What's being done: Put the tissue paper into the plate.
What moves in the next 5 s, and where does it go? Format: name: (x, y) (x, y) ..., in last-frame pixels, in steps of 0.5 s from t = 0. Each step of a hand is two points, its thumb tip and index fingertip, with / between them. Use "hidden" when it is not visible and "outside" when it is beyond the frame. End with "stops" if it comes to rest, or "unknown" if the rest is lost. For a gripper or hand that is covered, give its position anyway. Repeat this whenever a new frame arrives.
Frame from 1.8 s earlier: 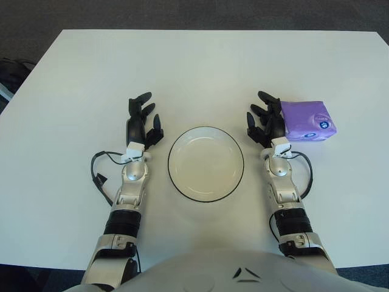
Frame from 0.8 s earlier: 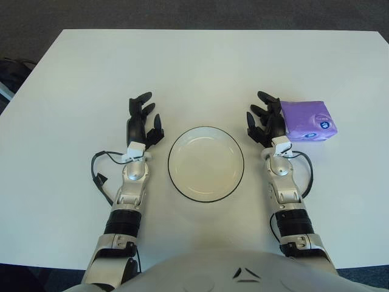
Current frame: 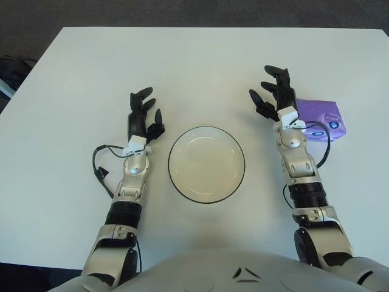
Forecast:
right robot hand: (250, 90)/(265, 67) (268, 76)/(284, 45) (286, 62)/(303, 22) (303, 48)/(322, 0) (315, 65)/(322, 20) (313, 85)/(313, 44) (302, 100)/(298, 62) (295, 109)/(289, 72) (293, 113)/(285, 76) (291, 117)/(281, 78) (297, 119)/(285, 76)

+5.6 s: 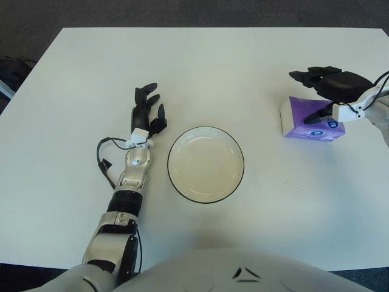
purple tissue pack: (313, 119) (313, 119) (313, 119) (312, 119) (310, 119) (306, 119) (305, 118) (302, 117) stops
right robot hand: (305, 122)/(289, 74) (309, 123)/(293, 74) (310, 130)/(291, 82) (308, 141)/(286, 94) (306, 146)/(282, 99) (300, 148)/(277, 102) (295, 146)/(275, 100) (291, 145)/(273, 99) (287, 143)/(272, 98) (284, 141)/(271, 100) (281, 140)/(272, 107)

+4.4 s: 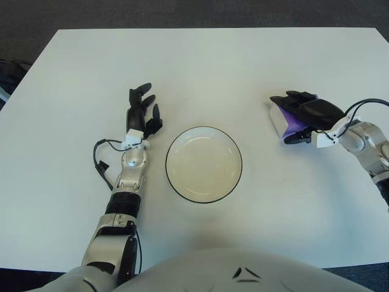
purple tissue pack: (300, 117) (300, 117) (300, 117) (299, 117) (297, 117) (291, 115) (279, 110) (269, 101) (261, 96) (255, 89) (249, 85)
right robot hand: (284, 141)/(270, 98) (281, 140)/(272, 106) (280, 139)/(272, 108) (279, 138)/(271, 109) (278, 137)/(270, 109) (271, 136)/(264, 107) (260, 132)/(252, 103) (250, 125)/(242, 94) (243, 121)/(235, 90) (238, 116)/(228, 84) (233, 113)/(222, 80)

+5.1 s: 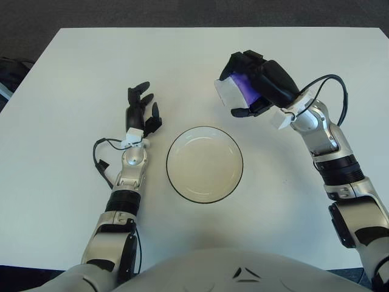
purple tissue pack: (248, 84) (239, 89) (232, 94) (225, 103) (220, 112) (215, 119) (211, 125) (204, 132) (202, 135) stops
left robot hand: (155, 103)/(149, 83) (154, 99)/(148, 80) (152, 95)/(145, 77) (150, 92)/(143, 74) (150, 92)/(141, 73) stops
right robot hand: (232, 113)/(221, 80) (225, 120)/(211, 87) (221, 127)/(203, 94) (218, 137)/(197, 105) (215, 148)/(191, 118) (212, 157)/(186, 130) (209, 164)/(182, 138) (206, 172)/(177, 148) (204, 175)/(175, 151) stops

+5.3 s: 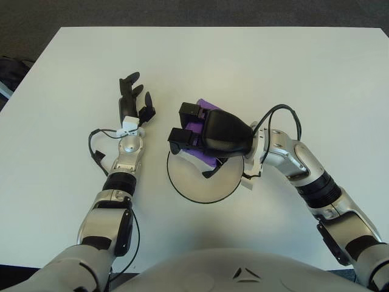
purple tissue pack: (200, 136) (199, 139) (198, 141) (197, 144) (196, 144) (196, 143) (196, 143) (195, 142) (196, 144) (197, 147) (199, 150)
left robot hand: (148, 92)/(139, 72) (148, 93)/(139, 74) (148, 94)/(139, 75) (146, 94)/(138, 76) (137, 90)/(130, 73) (137, 85)/(130, 69) (138, 84)/(129, 69) (140, 84)/(127, 69) (141, 83)/(129, 68) (142, 82)/(132, 68) (143, 81)/(134, 68)
right robot hand: (203, 175)/(174, 153) (201, 177)/(169, 149) (199, 179)/(165, 144) (197, 180)/(161, 139) (197, 177)/(158, 130) (197, 178)/(159, 129) (198, 177)/(159, 128) (198, 174)/(160, 122) (200, 172)/(161, 119) (202, 172)/(164, 117) (204, 171)/(166, 115)

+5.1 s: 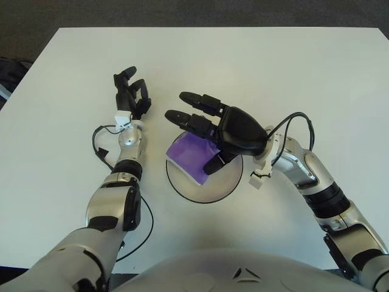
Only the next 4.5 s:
left robot hand: (143, 80)/(135, 68) (147, 85)/(139, 70) (152, 91)/(144, 72) (151, 94)/(144, 76) (151, 96)/(143, 77) (150, 97)/(142, 78) (150, 99)/(142, 80) (150, 100)/(142, 81) (150, 102)/(142, 83) (155, 103)/(146, 80)
right robot hand: (205, 171)/(166, 114) (217, 133)/(202, 69) (229, 95)/(239, 23) (249, 80)/(270, 32) (256, 86)/(276, 50) (260, 97)/(275, 71) (259, 102)/(271, 80) (257, 106)/(265, 87) (255, 110)/(260, 94) (253, 111)/(257, 92)

